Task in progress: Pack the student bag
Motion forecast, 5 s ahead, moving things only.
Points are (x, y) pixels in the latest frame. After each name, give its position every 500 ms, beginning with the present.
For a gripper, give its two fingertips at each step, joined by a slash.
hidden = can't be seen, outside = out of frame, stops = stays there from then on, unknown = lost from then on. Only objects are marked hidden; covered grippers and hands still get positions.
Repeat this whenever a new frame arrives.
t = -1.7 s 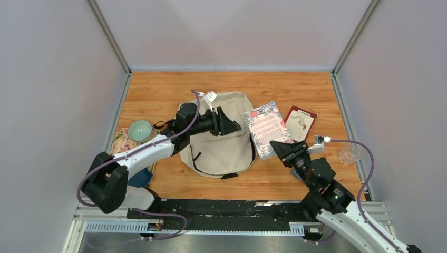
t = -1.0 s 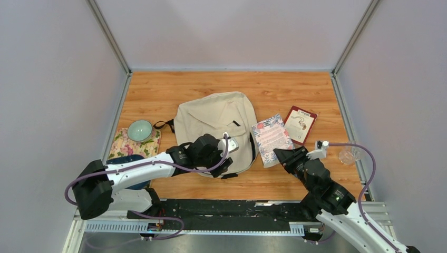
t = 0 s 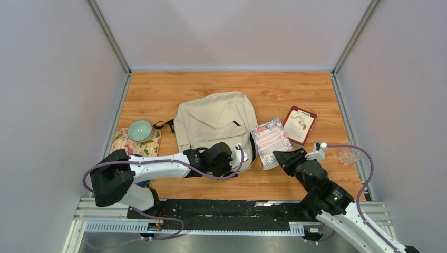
pink floral book: (272, 143) (276, 148) (280, 152) (273, 154) (256, 152) (246, 148) (236, 143) (235, 143) (234, 142) (233, 141) hidden
robot's left gripper: (226, 168)/(227, 170) (230, 162)/(230, 162) (231, 142)/(231, 142) (228, 131)/(228, 131) (234, 132)/(234, 132) (235, 133)/(235, 133) (236, 133)/(236, 133) (235, 135)/(235, 135) (232, 137)/(232, 137) stops
robot's right gripper: (274, 153)/(276, 155) (278, 156)/(280, 158) (283, 161)/(285, 163) (278, 162)/(280, 165) (260, 160)/(261, 162) (251, 155)/(252, 158) (238, 144)/(240, 146) (226, 133)/(228, 137) (229, 141)/(236, 149) (232, 152)/(233, 153) (230, 150)/(230, 150)

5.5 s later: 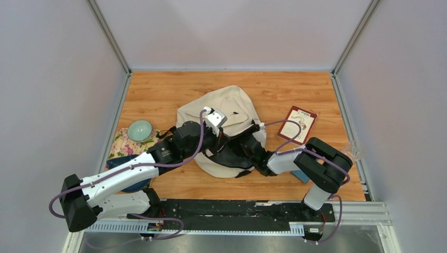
red-bordered book: (298, 126) (298, 126) (298, 126) (298, 126) (298, 126) (298, 126) (298, 126) (298, 125) (298, 125) (298, 119) (285, 119)
robot's left gripper: (231, 138)/(231, 138) (230, 140)/(230, 140) (231, 143)/(237, 150) (247, 128)/(258, 138) (270, 108)/(281, 112) (273, 129)/(282, 129) (277, 129)/(285, 129) (281, 132)/(284, 132) (281, 136)/(284, 136) (273, 129)/(279, 129) (258, 126)/(264, 127)
robot's right gripper: (227, 141)/(228, 142) (242, 141)/(247, 146) (280, 144)/(285, 151) (294, 140)/(305, 149) (304, 129)/(312, 142) (300, 130)/(307, 142) (298, 135)/(304, 145) (300, 132)/(303, 137) (300, 133)/(301, 134) (300, 128)/(301, 129) (290, 133)/(290, 133)

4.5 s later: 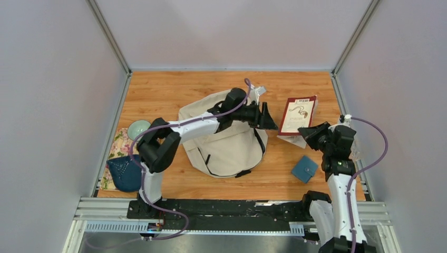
red-bordered book: (298, 119) (285, 119) (274, 124) (266, 133) (255, 136) (245, 129) (245, 129) (247, 130) (247, 130) (266, 145) (270, 152)
robot's left gripper: (272, 127)/(278, 128) (258, 126)/(264, 127) (262, 122)/(266, 122) (264, 126)/(266, 126) (254, 129)/(254, 128) (239, 122)/(240, 122) (243, 120)/(244, 120) (243, 124)/(244, 124) (243, 124)/(243, 124) (247, 137)/(255, 142) (246, 149)/(255, 159)
robot's right gripper: (300, 129)/(300, 129) (289, 133)/(290, 133) (282, 139)/(282, 139) (276, 145)/(276, 145) (280, 142)/(289, 149) (273, 150)/(278, 157) (255, 153)/(259, 159) (256, 141)/(258, 147) (254, 142)/(255, 142) (274, 152)/(274, 153) (278, 163)/(279, 164)

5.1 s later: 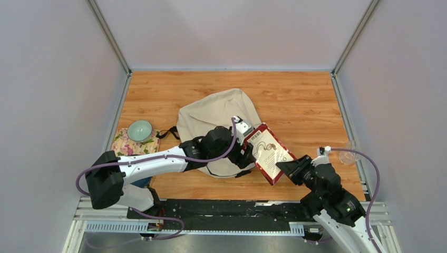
red-bordered book: (270, 153) (293, 149) (294, 150) (293, 151) (293, 151) (293, 153) (291, 157) (285, 164) (260, 156) (255, 152) (250, 151)
robot's left gripper: (243, 148)/(254, 159) (221, 156)/(233, 168) (230, 161)/(239, 174) (232, 162)/(241, 175) (236, 165)/(237, 166) (236, 161)/(236, 161) (232, 142)/(232, 142) (235, 134)/(235, 134) stops
robot's right gripper: (279, 163)/(280, 164) (295, 157)/(295, 159) (296, 159)/(297, 160) (295, 159)/(296, 161) (295, 160)/(296, 161) (296, 162)/(297, 164) (296, 165)/(297, 166) (290, 174)/(291, 175) (267, 163)/(267, 164) (260, 156)/(260, 157) (255, 157)/(255, 158)

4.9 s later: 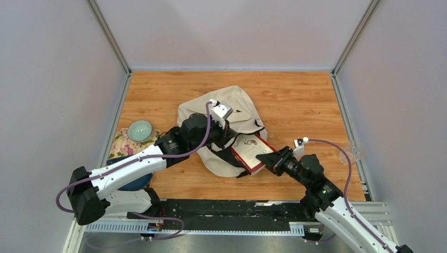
robot's left gripper: (237, 133)/(237, 133) (238, 134)/(238, 134) (237, 133)/(237, 133) (233, 134)/(233, 134) (232, 135)/(232, 135) (232, 135)/(232, 135) (233, 136)/(233, 136) (232, 136)/(232, 136) (232, 136)/(232, 136) (232, 136)/(232, 136) (231, 141)/(231, 141)
robot's right gripper: (256, 157)/(257, 158) (247, 153)/(248, 154) (226, 137)/(227, 138) (225, 135)/(233, 143) (229, 146)/(231, 148) (225, 150)/(234, 156) (222, 150)/(232, 158) (230, 141)/(230, 141) (230, 128)/(230, 128) (235, 129)/(239, 135) (245, 148)/(251, 154)

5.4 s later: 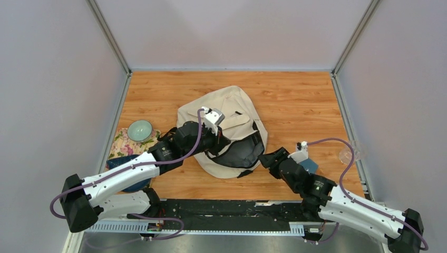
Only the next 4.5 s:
robot's left gripper: (231, 141)/(231, 141) (231, 143)/(231, 143) (232, 143)/(232, 143) (232, 144)/(232, 144) (232, 144)/(232, 144) (232, 144)/(232, 144) (233, 149)/(233, 149) (232, 162)/(232, 162) (233, 168)/(235, 170) (231, 167)/(239, 172)
robot's right gripper: (259, 156)/(266, 162) (259, 164)/(265, 168) (257, 159)/(260, 161) (257, 157)/(260, 159) (257, 157)/(260, 159) (258, 156)/(258, 156) (260, 157)/(260, 157) (261, 160)/(261, 160) (261, 162)/(261, 162) (264, 163)/(268, 167)

